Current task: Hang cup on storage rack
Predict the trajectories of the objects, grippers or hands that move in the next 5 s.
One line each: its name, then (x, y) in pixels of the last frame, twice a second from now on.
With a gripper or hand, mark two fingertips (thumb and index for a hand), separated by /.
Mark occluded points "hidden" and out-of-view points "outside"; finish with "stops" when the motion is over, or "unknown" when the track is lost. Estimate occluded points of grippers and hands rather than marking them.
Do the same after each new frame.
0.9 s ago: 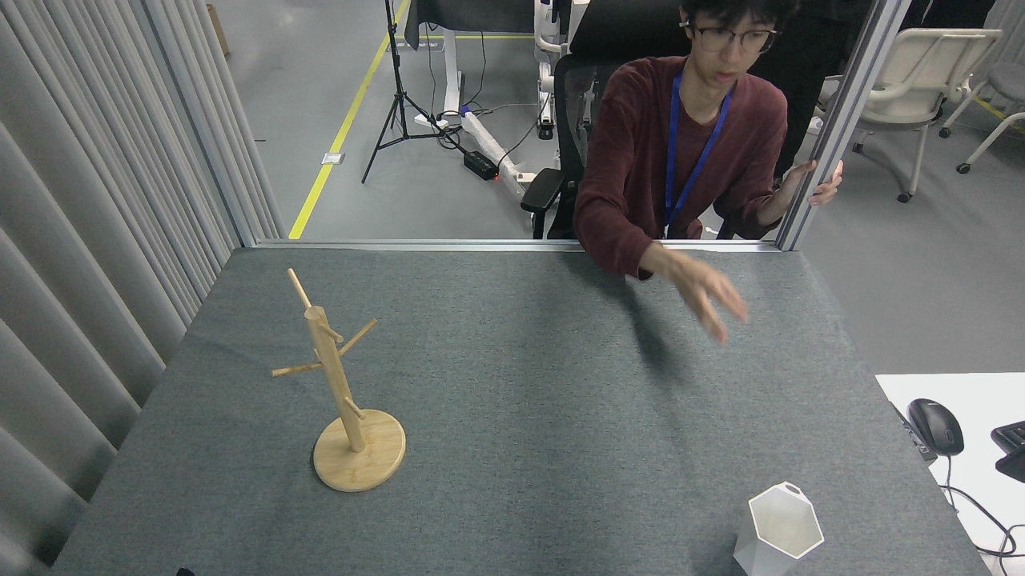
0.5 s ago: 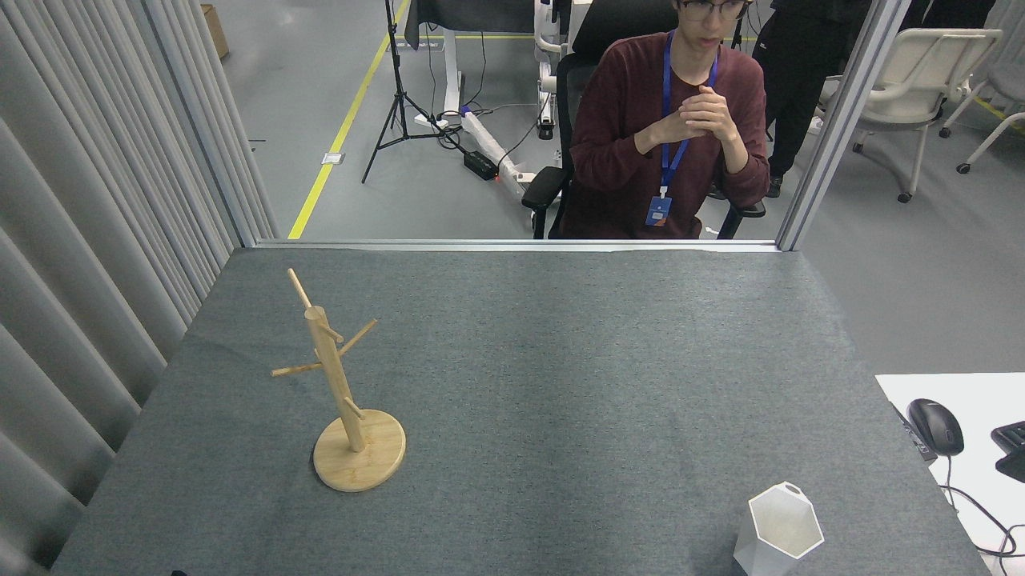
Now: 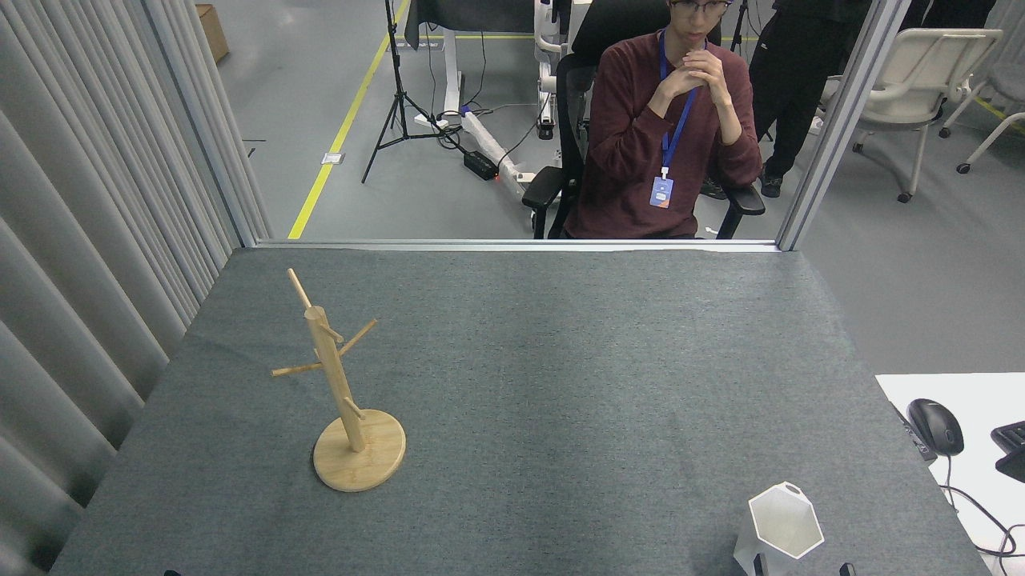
white hexagonal cup: (778, 531) (778, 531) (778, 525) (785, 433) (628, 439) (512, 451) (485, 472) (471, 497) (469, 502) (452, 505) (400, 507)
hand on the left: (698, 59)/(714, 62) (684, 42)/(700, 46) (684, 38)/(701, 43) (679, 32)/(702, 40) stops
robot's left gripper: (179, 569)/(257, 574) (174, 569)/(253, 574) (169, 569)/(249, 574) (315, 509)/(386, 537) (484, 514)/(547, 562) (461, 506)/(526, 547) (452, 500)/(518, 539) (438, 479)/(506, 514) (481, 481)/(489, 485) (484, 483)/(492, 488) (413, 489)/(422, 493)
robot's right gripper: (839, 562)/(760, 556) (830, 540)/(753, 535) (792, 520)/(760, 518) (800, 430)/(767, 428) (582, 403)/(550, 410) (522, 449)/(488, 461) (498, 467)/(464, 481) (485, 493)/(451, 509) (500, 499)/(436, 531) (508, 477)/(418, 522) (735, 476)/(658, 471)

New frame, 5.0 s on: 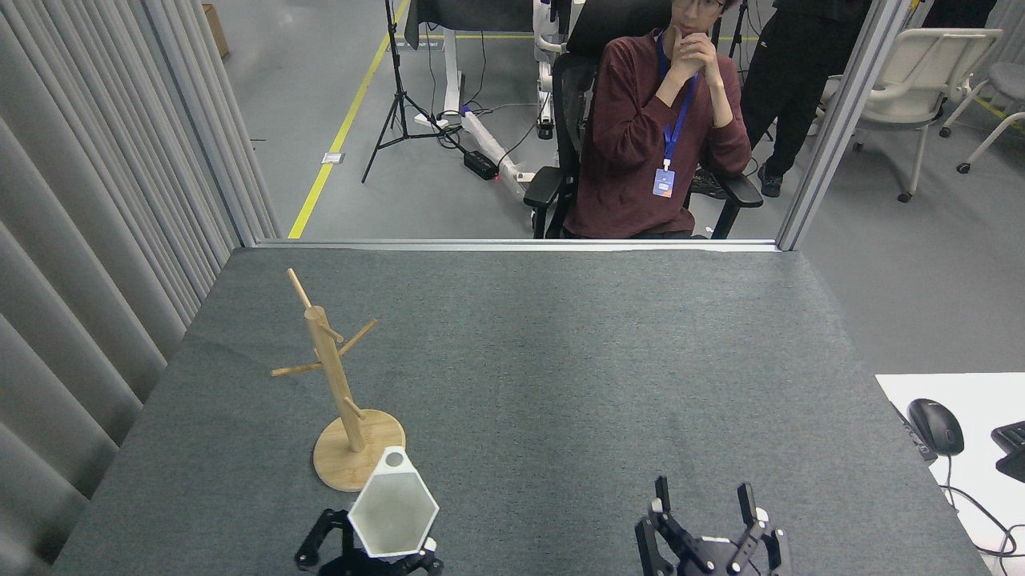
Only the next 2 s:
white hexagonal cup: (394, 507) (249, 443) (269, 396) (293, 396) (309, 404)
robot's left gripper: (405, 488)/(414, 491) (247, 420)/(257, 422) (267, 376)/(277, 380) (263, 379)/(329, 406) (253, 424)/(320, 450)
robot's right gripper: (739, 483)/(663, 480) (772, 523)/(695, 527) stops

